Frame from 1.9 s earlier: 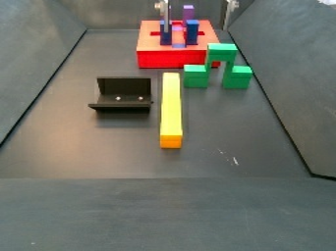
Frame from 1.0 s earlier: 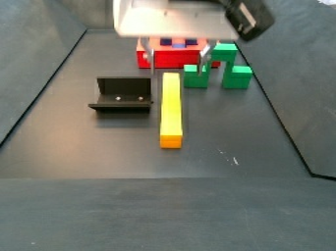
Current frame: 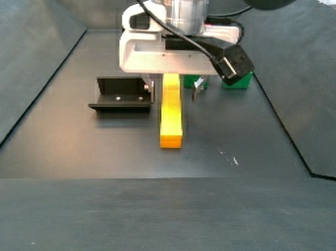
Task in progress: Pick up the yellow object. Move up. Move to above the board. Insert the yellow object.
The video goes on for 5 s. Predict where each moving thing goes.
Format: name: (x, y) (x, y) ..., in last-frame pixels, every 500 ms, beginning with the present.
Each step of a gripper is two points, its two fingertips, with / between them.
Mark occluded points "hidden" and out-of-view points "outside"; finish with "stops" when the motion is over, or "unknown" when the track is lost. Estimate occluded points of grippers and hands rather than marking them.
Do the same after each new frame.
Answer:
long yellow block: (171, 109) (171, 109) (178, 109) (176, 108) (176, 105) (176, 105) (176, 88) (183, 22) hidden hidden hidden
gripper: (153, 99)/(191, 101) (155, 104)/(193, 105) (164, 108)/(187, 108) (165, 107)/(181, 107) (165, 104)/(182, 104) (165, 103)/(182, 104) (164, 85)/(182, 86) (165, 15)/(188, 16) outside outside outside

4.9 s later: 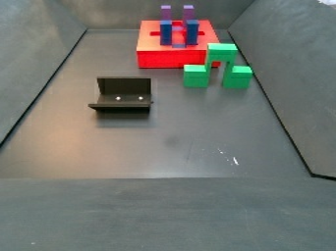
long yellow block: hidden hidden hidden hidden (176, 3) (179, 5) (180, 7) (177, 9) (175, 11) (177, 11) (180, 11)
gripper: outside outside outside outside outside (170, 1)/(184, 1) (171, 1)/(184, 1) (171, 7)/(184, 7) (165, 10)/(178, 10) (169, 10)/(182, 10) (172, 10)/(185, 10)

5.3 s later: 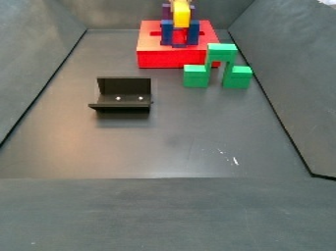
long yellow block: (181, 10) (180, 12) (178, 13) (177, 15) (178, 17) (179, 21) (179, 27) (179, 29) stops
gripper: (172, 10)/(185, 10) (172, 11)/(185, 11) (171, 13)/(184, 13) (169, 14)/(181, 14) (170, 17)/(182, 16) (171, 22)/(183, 22) (171, 28)/(183, 28) (171, 30)/(183, 30) stops

